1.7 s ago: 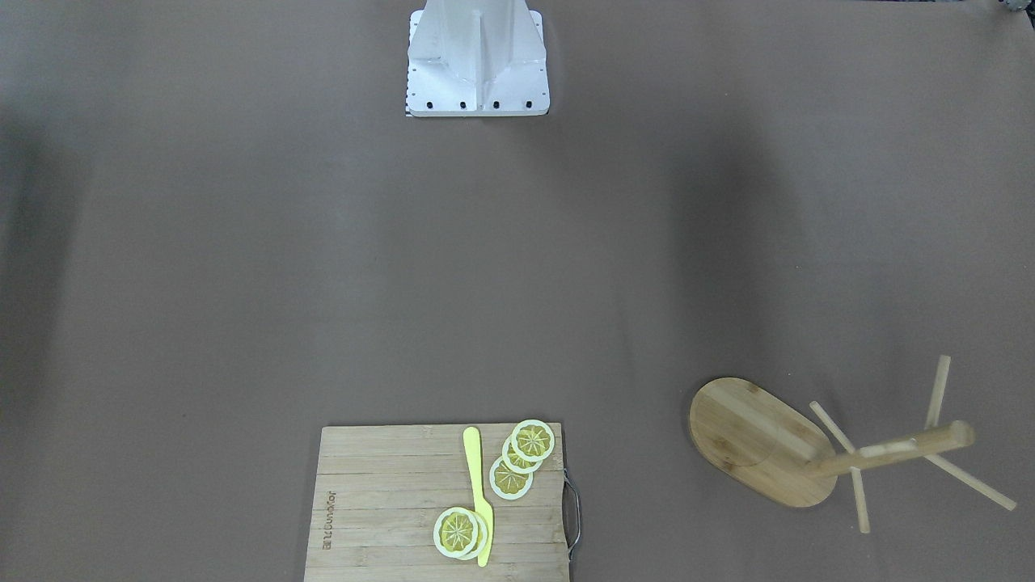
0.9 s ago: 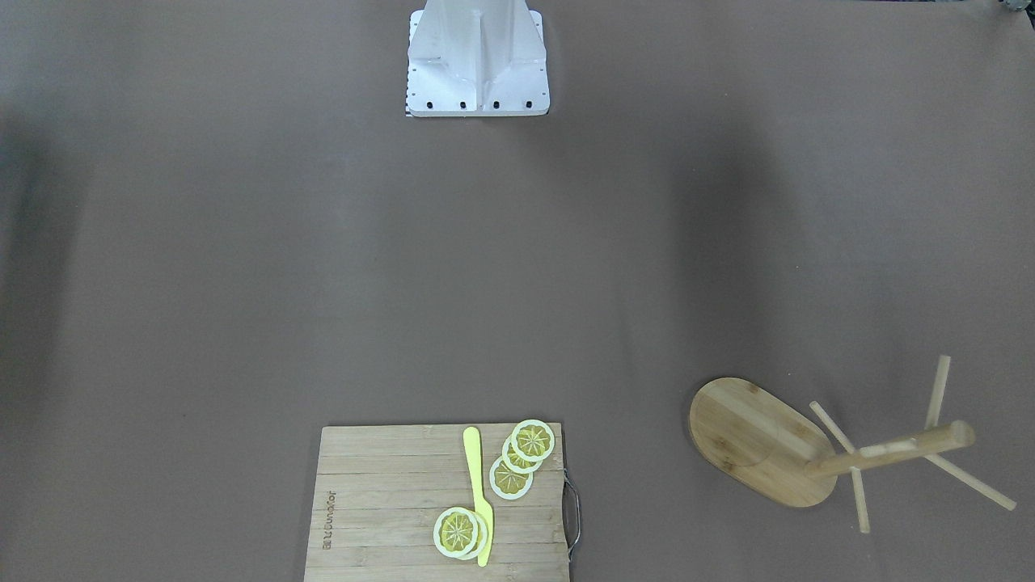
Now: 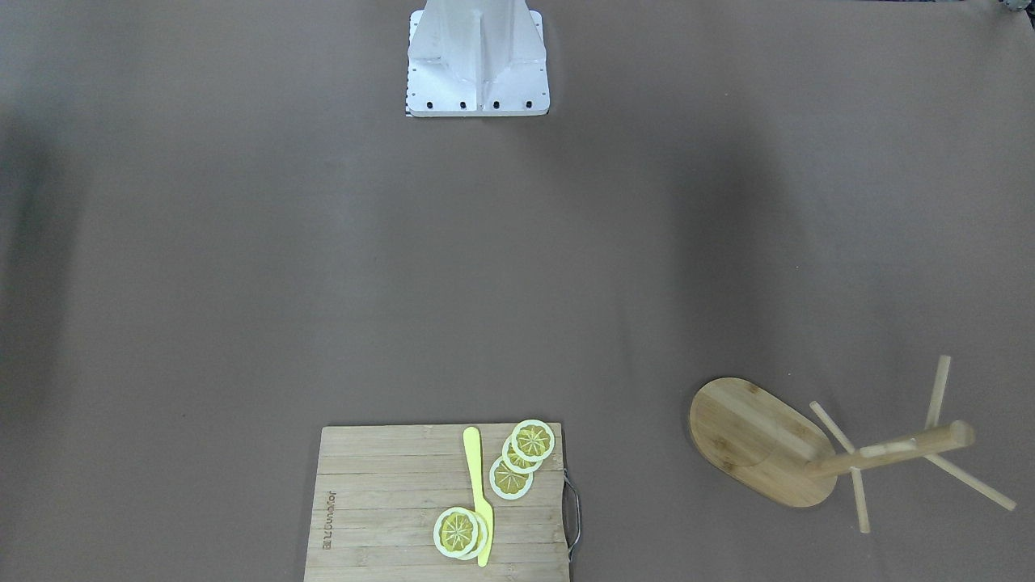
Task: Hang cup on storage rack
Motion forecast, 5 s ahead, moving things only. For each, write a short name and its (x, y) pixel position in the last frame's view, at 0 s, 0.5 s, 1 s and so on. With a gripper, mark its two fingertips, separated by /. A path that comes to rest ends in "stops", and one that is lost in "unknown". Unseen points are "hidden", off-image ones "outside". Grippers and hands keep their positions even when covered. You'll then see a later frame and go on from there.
robot's right gripper: outside outside outside outside outside outside outside outside outside outside (227, 256)/(224, 256)

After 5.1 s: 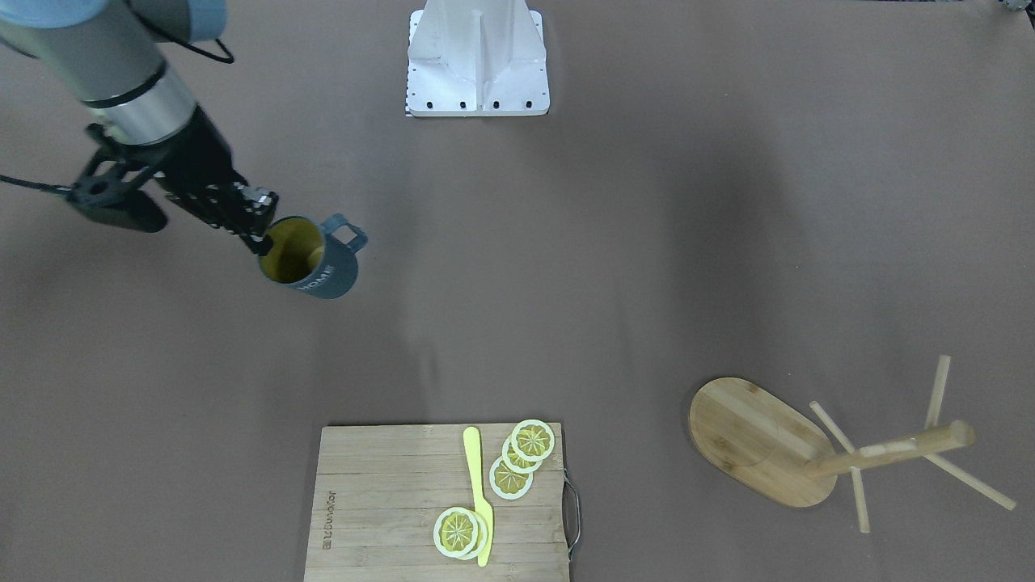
blue mug with yellow interior: (312, 257) (408, 247) (433, 257) (459, 267) (478, 274) (477, 269) stops
robot's left gripper: outside outside outside outside outside outside outside/(1033, 249) (903, 257)/(844, 238) (749, 235)/(693, 210) (614, 240)/(563, 207) (578, 248)/(531, 212)
robot's right gripper: (261, 252)/(259, 252) (374, 236)/(372, 236) (431, 252)/(429, 252) (455, 264)/(453, 264) (449, 261)/(447, 261) (457, 253)/(447, 252) (475, 242)/(419, 239) (405, 261)/(339, 255) (302, 281)/(234, 275) (247, 290)/(178, 285) (230, 293)/(161, 287)

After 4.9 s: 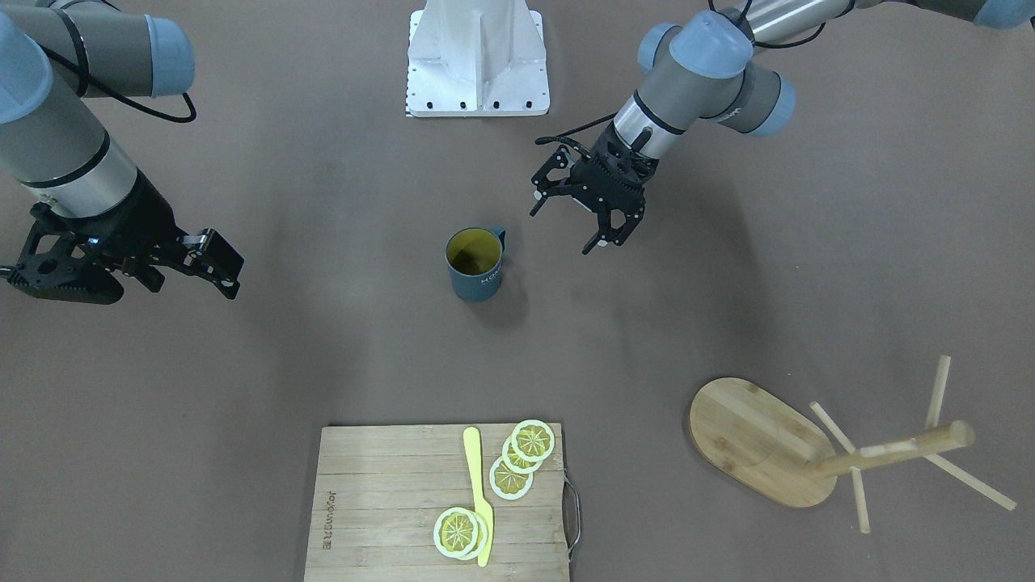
blue mug with yellow interior: (475, 264) (475, 264) (475, 264) (475, 264) (475, 264) (476, 263) (478, 261) (496, 271) (550, 305) (605, 339) (667, 380)
robot's left gripper: (581, 249)/(534, 213) (549, 235)/(509, 199) (529, 227)/(490, 195) (513, 235)/(476, 204) (518, 248)/(481, 219) (521, 256)/(486, 229) (513, 251)/(487, 230) (495, 232)/(485, 224) (515, 240)/(504, 231) (614, 303)/(600, 296) (684, 348)/(670, 345)
robot's right gripper: (233, 293)/(163, 287) (220, 294)/(151, 288) (220, 295)/(151, 289) (223, 295)/(153, 289) (228, 294)/(159, 288) (232, 292)/(163, 287) (238, 292)/(169, 287) (240, 292)/(170, 287) (242, 291)/(173, 286) (249, 290)/(179, 287) (262, 291)/(191, 288)

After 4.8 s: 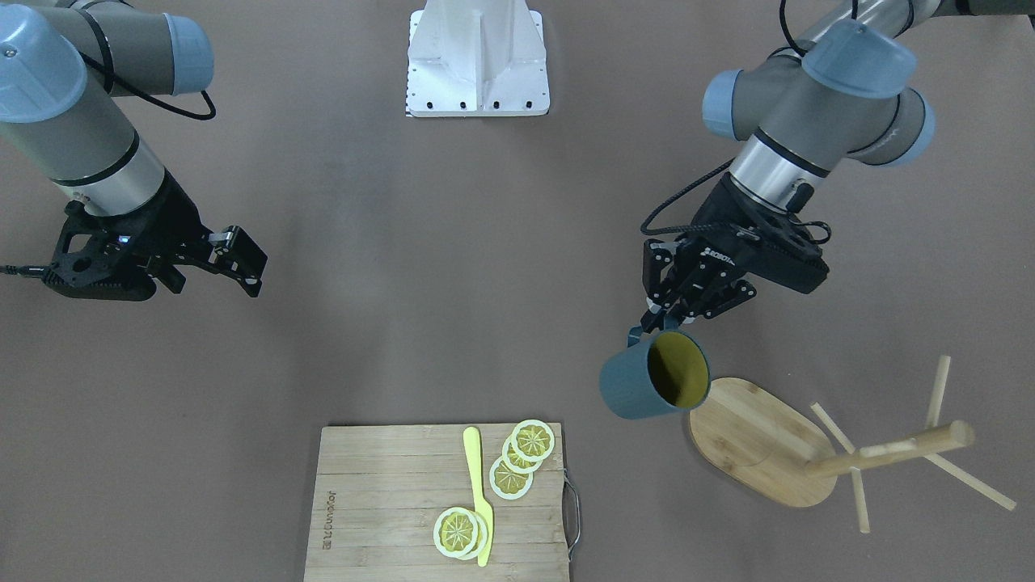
blue mug with yellow interior: (655, 373) (683, 390) (712, 406) (740, 421) (767, 431) (795, 440) (818, 447) (823, 445) (829, 443) (832, 439) (829, 431)
robot's left gripper: (661, 334)/(646, 329) (702, 356)/(690, 356) (706, 367)/(698, 369) (722, 371)/(719, 373) (753, 385)/(758, 387) (777, 392)/(790, 395) (795, 392)/(812, 396) (819, 397)/(838, 402) (816, 397)/(835, 402) (816, 389)/(835, 395) (817, 385)/(836, 391)
robot's right gripper: (255, 291)/(185, 288) (269, 290)/(198, 287) (273, 289)/(202, 286) (273, 288)/(203, 286) (275, 287)/(204, 285) (275, 285)/(205, 282) (276, 281)/(206, 278) (279, 280)/(208, 277) stops

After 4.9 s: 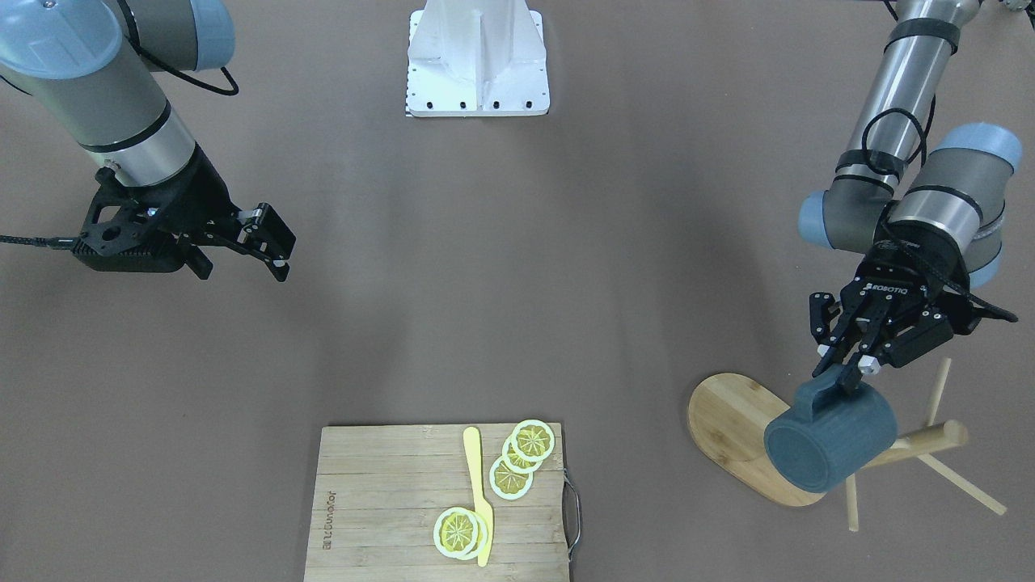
blue mug with yellow interior: (830, 432) (825, 427) (821, 422) (815, 416) (798, 408) (794, 407) (812, 421) (826, 430) (830, 432) stops
robot's left gripper: (817, 385)/(836, 390) (814, 384)/(833, 390) (802, 370)/(819, 377) (810, 372)/(828, 379) (793, 363)/(810, 371) (793, 357)/(810, 364) (809, 375)/(826, 383) (821, 385)/(839, 393) (825, 387)/(843, 395) stops
robot's right gripper: (283, 276)/(212, 275) (285, 274)/(215, 272) (285, 273)/(215, 272) (286, 271)/(215, 270) (284, 272)/(214, 270) (283, 272)/(213, 270) (284, 270)/(214, 269) (289, 269)/(219, 267) (291, 267)/(222, 265) (295, 267)/(226, 264) (300, 265)/(231, 263)

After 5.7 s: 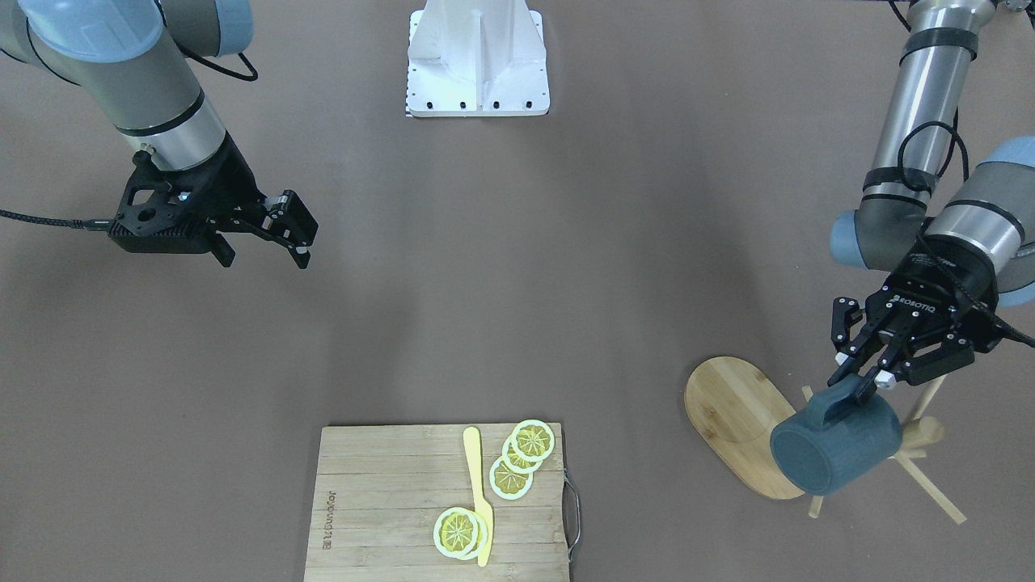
robot's left gripper: (830, 393)/(848, 402) (829, 394)/(853, 406) (828, 397)/(857, 411) (818, 388)/(884, 421) (830, 386)/(916, 428) (890, 373)/(991, 419) (973, 316)/outside outside outside outside outside
robot's right gripper: (304, 264)/(234, 263) (304, 264)/(235, 263) (305, 264)/(235, 263) (305, 264)/(236, 263) (307, 263)/(238, 262) (309, 263)/(240, 261) (309, 263)/(241, 261) (310, 261)/(241, 259) (302, 263)/(234, 261) (282, 267)/(213, 263) (244, 276)/(175, 267)

